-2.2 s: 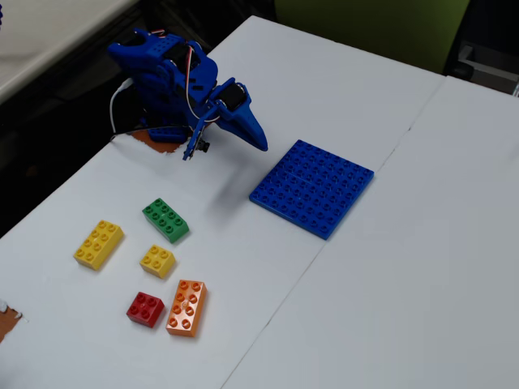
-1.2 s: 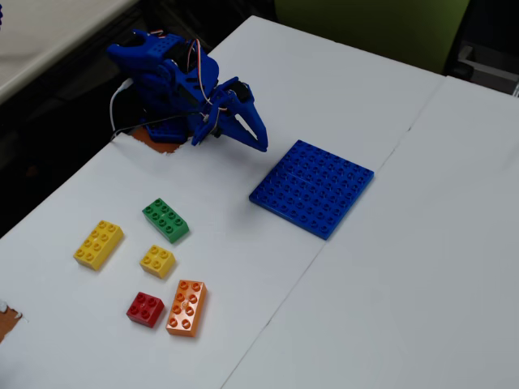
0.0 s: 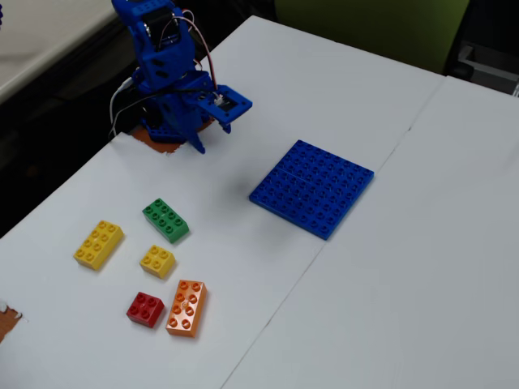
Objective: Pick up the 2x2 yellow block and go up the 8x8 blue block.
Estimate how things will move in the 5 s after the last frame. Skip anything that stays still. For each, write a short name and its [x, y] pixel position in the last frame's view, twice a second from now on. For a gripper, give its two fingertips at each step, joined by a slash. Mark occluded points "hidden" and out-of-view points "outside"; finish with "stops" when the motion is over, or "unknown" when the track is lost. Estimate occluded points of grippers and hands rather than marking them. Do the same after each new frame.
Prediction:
blue robot gripper: [204, 153]/[229, 133] [176, 193]/[211, 165] [149, 242]/[195, 218] [131, 267]/[172, 235] [135, 266]/[175, 236] [135, 250]/[183, 233] [128, 247]/[178, 240] [132, 250]/[176, 250] [135, 253]/[174, 258] [136, 253]/[171, 257] [137, 252]/[168, 256]

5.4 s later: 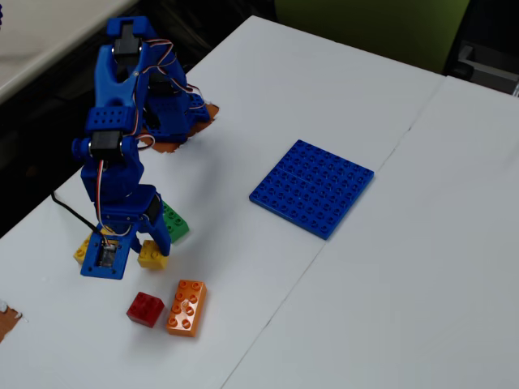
yellow 2x2 block: [152, 254] [192, 203] [224, 146] [263, 98] [305, 114] [316, 132] [316, 131] [317, 130] stops
blue robot gripper: [138, 252]/[166, 255] [177, 204]/[205, 199] [210, 150]/[236, 137] [251, 104]/[273, 85] [296, 121]/[313, 100] [310, 139]/[324, 119] [311, 138]/[324, 118] [312, 138]/[324, 118] stops

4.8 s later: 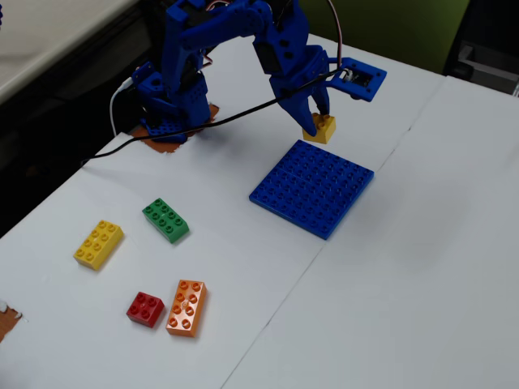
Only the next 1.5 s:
yellow 2x2 block: [319, 128] [319, 128] [314, 133] [307, 141]
blue robot gripper: [314, 135]/[326, 115] [313, 135]/[327, 115] [307, 140]/[323, 121] [298, 148]/[315, 129]

